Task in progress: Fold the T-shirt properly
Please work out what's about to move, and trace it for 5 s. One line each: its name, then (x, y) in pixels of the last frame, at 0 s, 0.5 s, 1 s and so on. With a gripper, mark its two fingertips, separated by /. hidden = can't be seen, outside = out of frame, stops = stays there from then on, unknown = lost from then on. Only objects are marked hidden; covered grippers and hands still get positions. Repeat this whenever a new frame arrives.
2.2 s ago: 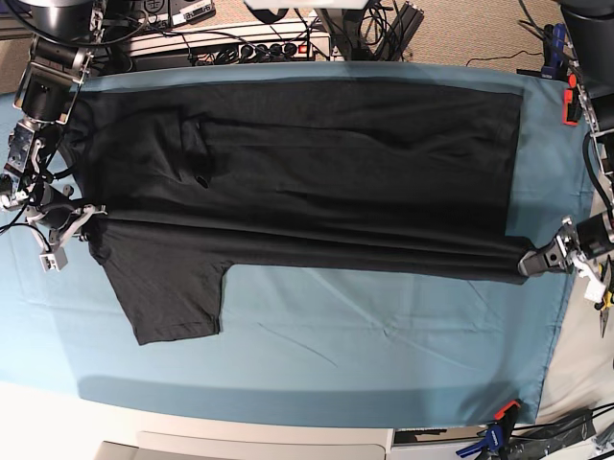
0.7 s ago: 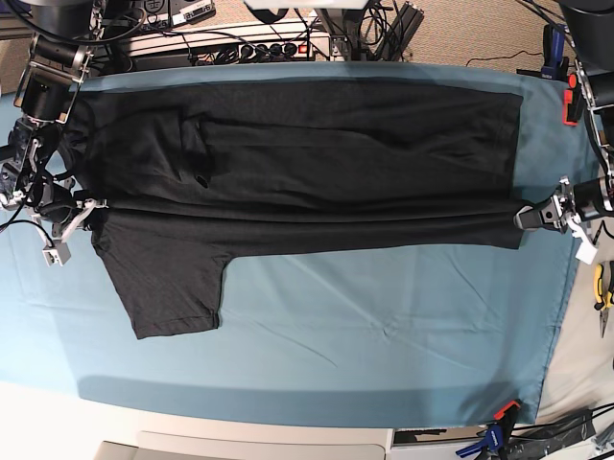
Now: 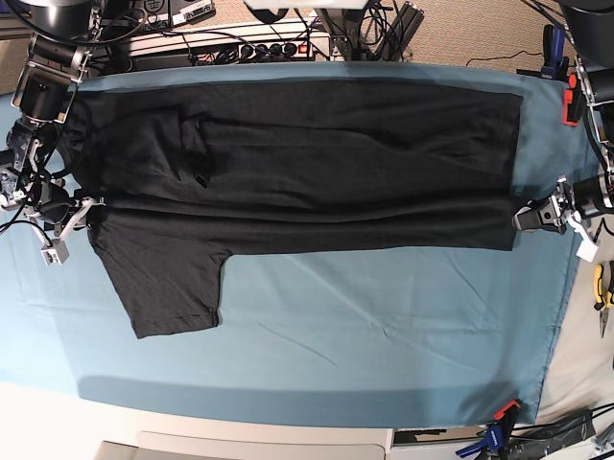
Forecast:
robot's left gripper: (524, 229)/(520, 234) (524, 246)/(519, 250) stops
robot's right gripper: (98, 214)/(86, 215) (80, 258)/(63, 257) (94, 305)/(76, 298) (122, 305)/(103, 295) (130, 289)/(112, 279) (148, 290)/(130, 281) (140, 283)/(139, 282) (155, 280)/(153, 280) (148, 273)/(147, 273) (200, 227)/(199, 228) (209, 196)/(208, 197)

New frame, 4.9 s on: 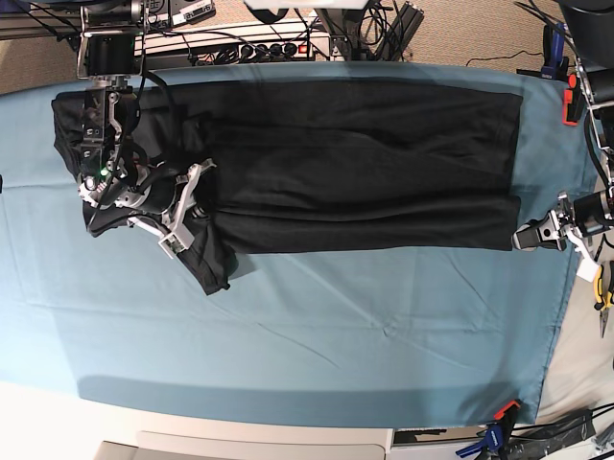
robot's right gripper: (207, 199)/(206, 200) (210, 191)/(209, 192) (243, 190)/(227, 202) (242, 221)/(224, 233) (237, 253)/(211, 254) (179, 250)/(159, 239) (202, 237)/(181, 227) (211, 234)/(190, 225) (220, 231)/(199, 224) (222, 225)/(221, 225) (253, 209)/(252, 209)

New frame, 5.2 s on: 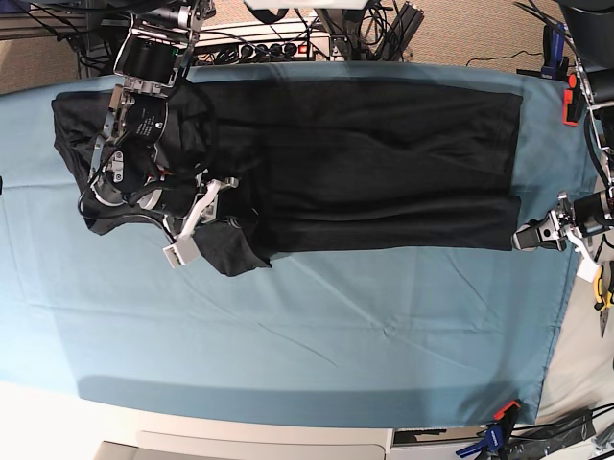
robot's left gripper: (524, 248)/(519, 252) (524, 248)/(519, 252) (522, 248)/(517, 252) (514, 248)/(509, 252) (514, 248)/(509, 252) (516, 251)/(511, 255) (517, 250)/(510, 255) (534, 245)/(527, 250) (532, 208)/(526, 214) (523, 197)/(517, 202) (506, 194)/(499, 197)
robot's right gripper: (253, 209)/(252, 209) (249, 189)/(248, 190) (247, 162)/(246, 163) (242, 135)/(241, 136) (225, 126)/(224, 127) (231, 125)/(230, 126) (244, 121)/(231, 136) (200, 192)/(184, 203) stops

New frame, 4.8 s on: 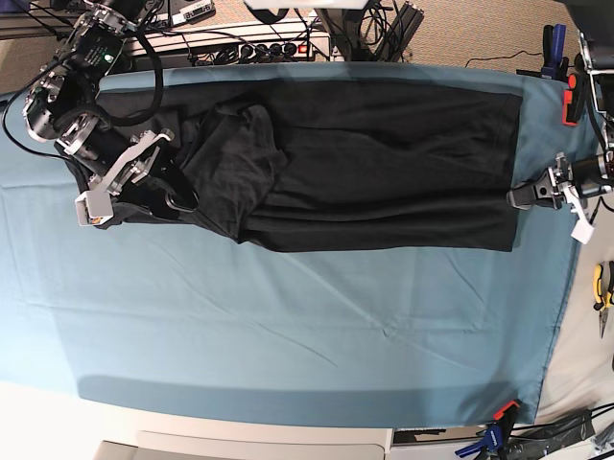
black T-shirt: (289, 163) (289, 163) (289, 163) (289, 163) (289, 163) (289, 163) (289, 163) (289, 163) (288, 163) (282, 162) (268, 161)
robot's left gripper: (514, 194)/(508, 198) (513, 191)/(506, 193) (522, 189)/(514, 190) (508, 192)/(501, 193) (494, 194)/(486, 195) (489, 194)/(481, 195) (476, 201)/(466, 202) (470, 197)/(459, 197) (468, 191)/(466, 191) (460, 178)/(459, 177) (410, 189)/(409, 188)
robot's right gripper: (196, 194)/(180, 204) (191, 204)/(173, 214) (190, 208)/(172, 217) (190, 208)/(172, 217) (190, 208)/(172, 217) (189, 208)/(172, 217) (189, 208)/(172, 217) (189, 207)/(171, 216) (188, 207)/(170, 216) (164, 210)/(144, 216) (124, 209)/(103, 209)

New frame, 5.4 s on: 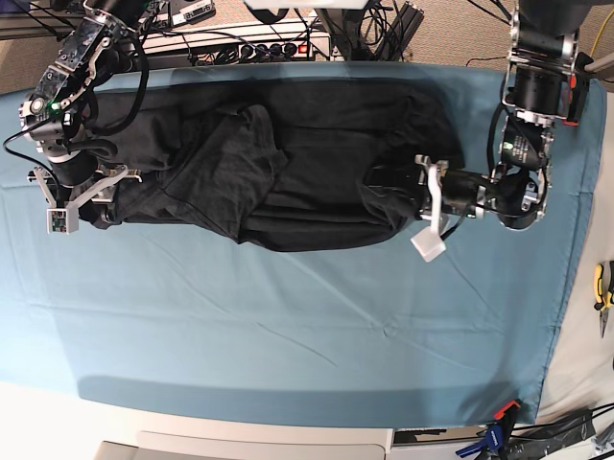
black T-shirt: (257, 161) (237, 161) (219, 160) (208, 160) stops
robot's left gripper: (369, 189)/(368, 188) (318, 202)/(317, 201) (254, 180)/(254, 179) (229, 197)/(229, 196) (227, 195)/(226, 193) (215, 172)/(207, 157) (205, 199)/(196, 183) (253, 198)/(253, 198) (266, 204)/(266, 204) (239, 214)/(239, 213) (243, 235)/(243, 235)
robot's right gripper: (117, 209)/(96, 208) (111, 208)/(90, 207) (75, 201)/(55, 195) (53, 192)/(34, 183) (53, 191)/(34, 183) (53, 192)/(34, 183) stops

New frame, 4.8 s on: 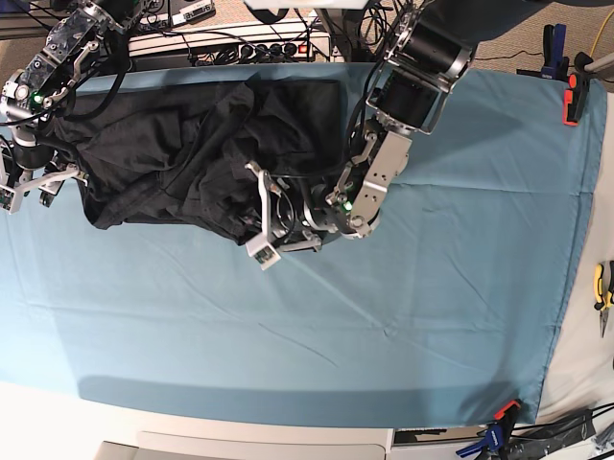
robot's left gripper: (247, 220)/(247, 220) (257, 247)/(256, 246) (317, 204)/(317, 203) (298, 196)/(297, 196) (315, 195)/(315, 195) (288, 177)/(288, 176) (231, 140)/(231, 140) (194, 137)/(194, 137) (225, 166)/(225, 166) (273, 194)/(272, 194) (297, 170)/(297, 170)

